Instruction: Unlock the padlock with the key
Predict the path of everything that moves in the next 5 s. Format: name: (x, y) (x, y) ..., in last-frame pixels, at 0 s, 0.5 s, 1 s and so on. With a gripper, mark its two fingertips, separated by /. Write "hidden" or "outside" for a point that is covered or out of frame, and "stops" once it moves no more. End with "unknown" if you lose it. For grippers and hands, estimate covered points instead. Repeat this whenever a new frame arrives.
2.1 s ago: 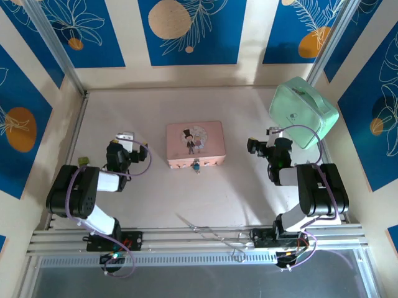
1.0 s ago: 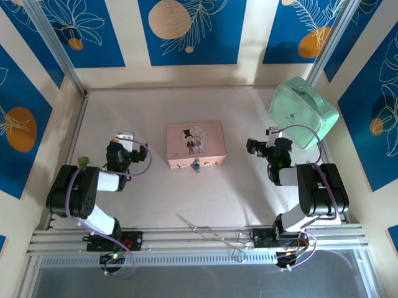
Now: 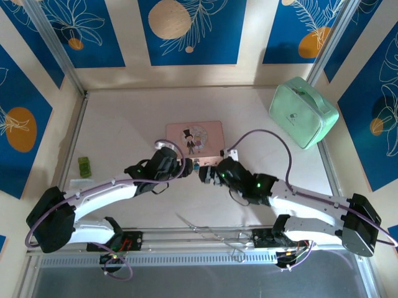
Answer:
robot's left gripper: (173, 164)/(189, 164) (171, 165)/(186, 162) (170, 163)/(182, 159) (172, 162)/(182, 159) (167, 166)/(175, 163) (168, 169)/(176, 165) (169, 169)/(177, 166) (177, 173)/(185, 170) (186, 176)/(192, 175) (192, 175)/(198, 174) (196, 173)/(202, 172)
robot's right gripper: (203, 160)/(223, 163) (198, 162)/(212, 166) (190, 164)/(204, 165) (190, 163)/(202, 164) (185, 158)/(196, 159) (188, 158)/(197, 159) (191, 159)/(196, 159) stops

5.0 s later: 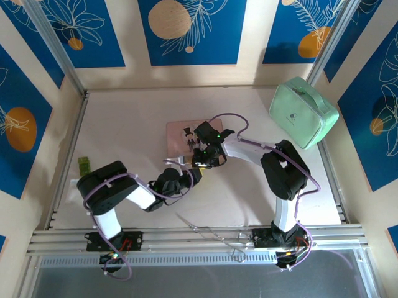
robot's right gripper: (193, 161)/(196, 161) (192, 160)/(195, 161) (191, 159)/(195, 160) (195, 159)/(207, 165) (196, 152)/(202, 156) (194, 151)/(200, 156) (192, 151)/(198, 155) (194, 153)/(199, 157) (192, 150)/(197, 154) (196, 153)/(201, 158) (197, 158)/(201, 164)

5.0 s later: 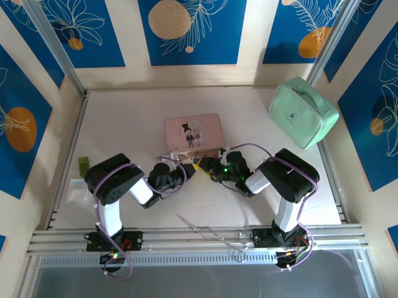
robot's left gripper: (198, 168)/(198, 168) (198, 168)/(198, 168) (199, 167)/(199, 167) (199, 166)/(199, 166) (199, 165)/(199, 165) (193, 167)/(193, 167) (180, 174)/(194, 174) (172, 166)/(181, 163) (176, 165)/(183, 163) (178, 162)/(184, 159) (181, 158)/(186, 157)
robot's right gripper: (197, 158)/(201, 164) (195, 155)/(198, 160) (195, 152)/(199, 157) (195, 150)/(197, 152) (196, 151)/(196, 151) (192, 153)/(193, 154) (193, 158)/(194, 158) (194, 158)/(195, 159) (196, 162)/(203, 167) (200, 155)/(209, 159) (189, 156)/(200, 157)

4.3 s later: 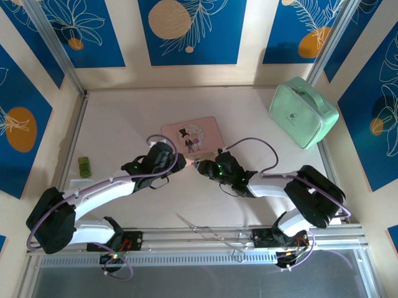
robot's left gripper: (176, 163)/(183, 161) (181, 160)/(186, 158) (183, 159)/(187, 158) (183, 158)/(187, 157) (183, 159)/(186, 159) (182, 165)/(189, 164) (188, 172)/(193, 173) (191, 173)/(196, 174) (194, 170)/(197, 170) stops
robot's right gripper: (199, 159)/(208, 164) (193, 154)/(203, 155) (187, 155)/(196, 156) (191, 154)/(199, 155) (192, 153)/(198, 153) (191, 153)/(195, 153) (190, 161)/(193, 162) (190, 160)/(194, 161) (188, 159)/(192, 159) stops

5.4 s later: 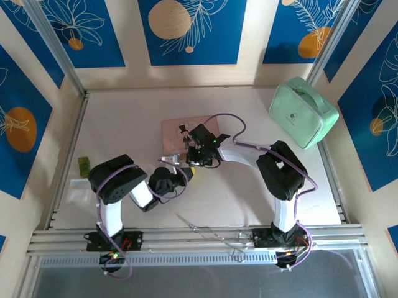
small blue padlock: (192, 161) (192, 161) (192, 161) hidden hidden hidden (190, 167) (190, 168) (191, 167) (193, 167) (196, 168)
robot's left gripper: (194, 170)/(194, 170) (190, 170)/(193, 170) (194, 171)/(196, 171) (192, 170)/(192, 170) (189, 171)/(190, 171) (186, 173)/(187, 173) (189, 173)/(189, 173) (189, 173)/(189, 173) (189, 172)/(189, 172) (185, 169)/(194, 173) (166, 168)/(180, 169)
robot's right gripper: (187, 156)/(189, 157) (187, 157)/(190, 158) (187, 157)/(190, 158) (185, 157)/(188, 158) (182, 157)/(189, 161) (178, 156)/(195, 165) (177, 148)/(190, 155) (184, 161)/(194, 166) (186, 161)/(189, 162) (190, 163)/(191, 164) (193, 164)/(193, 164)

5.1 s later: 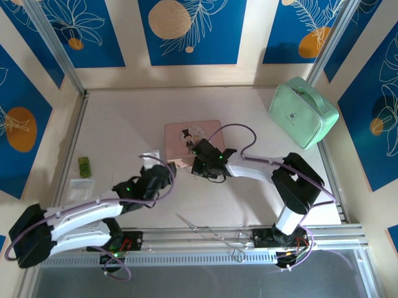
robot's left gripper: (157, 165)/(172, 164) (149, 157)/(166, 155) (151, 159)/(169, 155) (159, 158)/(174, 154) (161, 158)/(174, 154) (164, 156)/(177, 152) stops
robot's right gripper: (194, 164)/(194, 165) (195, 165)/(195, 165) (198, 165)/(198, 165) (199, 162)/(199, 162) (199, 162)/(199, 162) (196, 165)/(196, 165) (196, 165)/(196, 165) (199, 164)/(199, 164) (199, 164)/(200, 165) (206, 162)/(212, 166) (191, 161)/(200, 163)

